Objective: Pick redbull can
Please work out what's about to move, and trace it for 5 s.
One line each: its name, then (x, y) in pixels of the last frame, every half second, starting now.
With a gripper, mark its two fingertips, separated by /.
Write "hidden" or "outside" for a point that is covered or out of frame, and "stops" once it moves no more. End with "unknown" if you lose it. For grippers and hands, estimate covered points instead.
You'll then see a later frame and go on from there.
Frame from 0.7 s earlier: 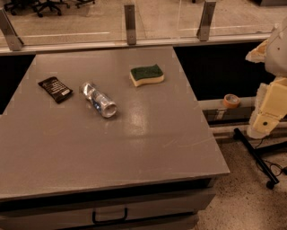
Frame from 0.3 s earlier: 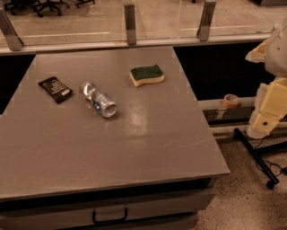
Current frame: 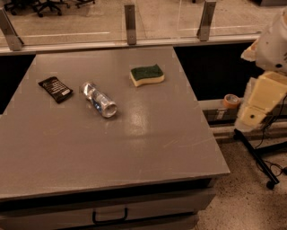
robot gripper: (242, 129)/(243, 56) (184, 104)/(209, 52) (152, 93)/(188, 51) (134, 88)/(174, 51) (116, 84)/(161, 52) (89, 88)/(139, 59) (75, 98)/(128, 68) (67, 111)/(122, 78) (74, 116)/(115, 89) (85, 115)/(108, 96) (91, 111)/(109, 95)

